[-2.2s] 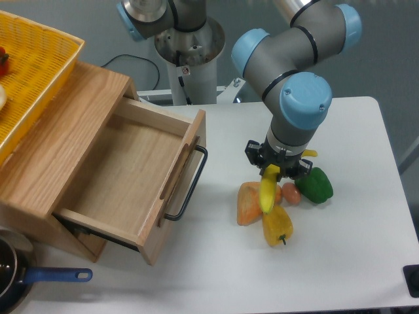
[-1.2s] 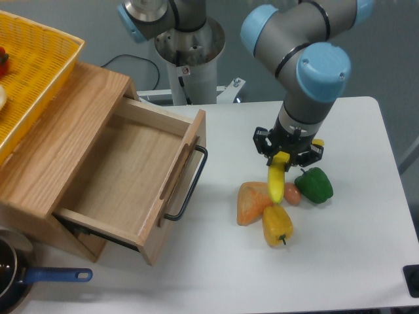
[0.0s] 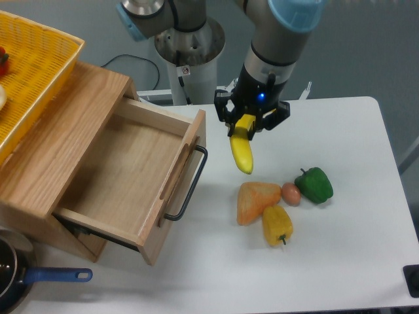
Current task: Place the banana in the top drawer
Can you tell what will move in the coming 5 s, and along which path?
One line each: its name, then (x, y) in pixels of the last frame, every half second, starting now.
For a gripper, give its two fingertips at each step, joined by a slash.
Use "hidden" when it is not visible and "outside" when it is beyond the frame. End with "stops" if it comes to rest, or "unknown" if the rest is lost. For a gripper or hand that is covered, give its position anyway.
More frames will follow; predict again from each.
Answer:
yellow banana: (243, 132) (232, 121) (206, 116) (182, 117) (166, 126) (151, 134) (143, 140) (139, 147) (138, 152) (137, 154) (133, 158)
gripper: (246, 134)/(230, 132) (238, 127)/(222, 124) (210, 122)/(193, 118) (183, 120)/(165, 116) (172, 127)/(153, 124) (158, 137)/(140, 134) (149, 143)/(131, 139) (145, 147)/(127, 143) (146, 154)/(129, 150) (145, 155)/(128, 151) (142, 157)/(124, 153)

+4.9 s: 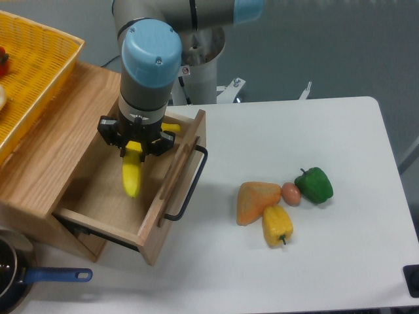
yellow banana: (134, 158) (132, 159) (131, 160) (130, 162) (130, 162) (129, 164) (121, 177) (111, 178) (107, 179) stops
gripper: (142, 157)/(124, 153) (141, 159)/(123, 155) (141, 160)/(122, 156) (139, 161)/(119, 157) (139, 161)/(119, 157) (139, 162)/(119, 157) (143, 163)/(115, 157) (146, 161)/(107, 151) (150, 157)/(109, 147) (157, 152)/(117, 141) (172, 149)/(132, 137)

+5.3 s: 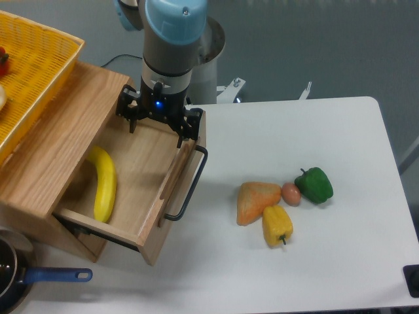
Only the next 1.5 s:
gripper: (178, 143)/(135, 130) (191, 132)/(149, 114) (220, 120)/(183, 98) (245, 116)/(211, 92)

